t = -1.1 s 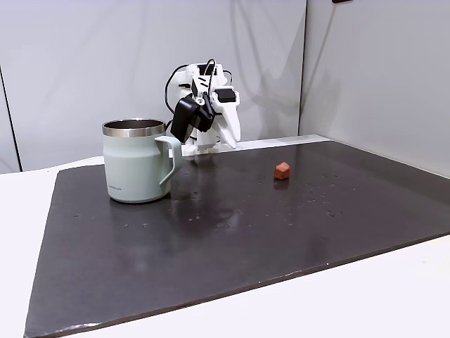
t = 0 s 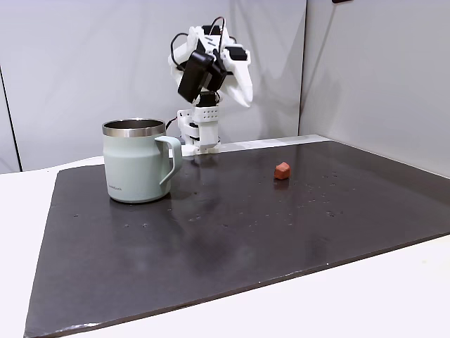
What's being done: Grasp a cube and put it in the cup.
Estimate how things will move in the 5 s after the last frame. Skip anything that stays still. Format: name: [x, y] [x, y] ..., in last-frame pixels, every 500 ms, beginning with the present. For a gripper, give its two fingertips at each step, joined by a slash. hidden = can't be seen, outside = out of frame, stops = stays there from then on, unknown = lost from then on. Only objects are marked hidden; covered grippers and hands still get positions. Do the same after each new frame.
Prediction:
small red cube: [282, 171] [282, 171] [282, 171] [282, 171] [282, 171] [282, 171] [282, 171] [279, 170] [280, 161] [280, 127] [259, 89]
white robot gripper: [249, 107]/[245, 105] [269, 113]/[267, 111] [279, 129]/[277, 127] [284, 140]/[275, 136] [289, 152]/[270, 144] [289, 165]/[269, 154] [291, 178]/[272, 166] [285, 175]/[273, 167] [286, 166]/[275, 158] [285, 129]/[275, 124] [263, 88]/[255, 86]

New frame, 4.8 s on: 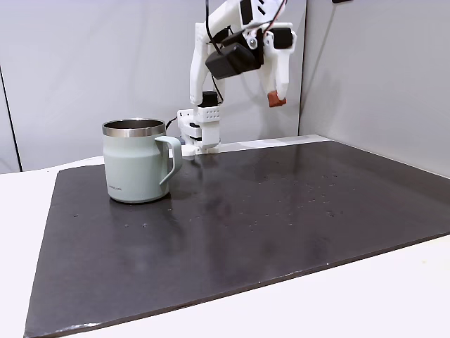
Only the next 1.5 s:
small red cube: [276, 99] [240, 78] [156, 78] [145, 98]
white robot gripper: [281, 99]/[271, 95] [242, 76]/[236, 75] [155, 76]/[157, 75] [144, 98]/[146, 95]

